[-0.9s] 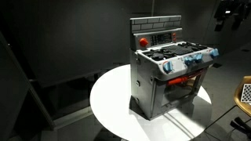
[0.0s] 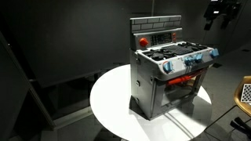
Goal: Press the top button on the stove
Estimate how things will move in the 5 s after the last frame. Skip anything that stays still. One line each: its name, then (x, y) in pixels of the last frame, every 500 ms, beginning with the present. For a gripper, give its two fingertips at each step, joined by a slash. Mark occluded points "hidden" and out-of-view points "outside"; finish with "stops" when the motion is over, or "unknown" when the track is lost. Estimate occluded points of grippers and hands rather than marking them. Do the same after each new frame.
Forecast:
black robot gripper: (206, 30)/(223, 29) (191, 26)/(206, 27) (181, 29)/(197, 29) (176, 33)/(192, 32) (174, 34)/(190, 33) (173, 34)/(189, 34) (176, 33)/(191, 32) (179, 35)/(195, 33) (180, 35)/(197, 33) (180, 35)/(196, 33) (179, 35)/(195, 33)

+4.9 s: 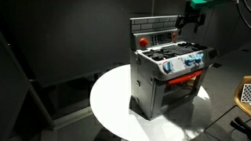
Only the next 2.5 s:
black robot gripper: (179, 35)/(195, 33) (177, 35)/(193, 33) (176, 36)/(191, 34) (176, 35)/(191, 33) (180, 33)/(195, 31) (192, 31)/(207, 28)

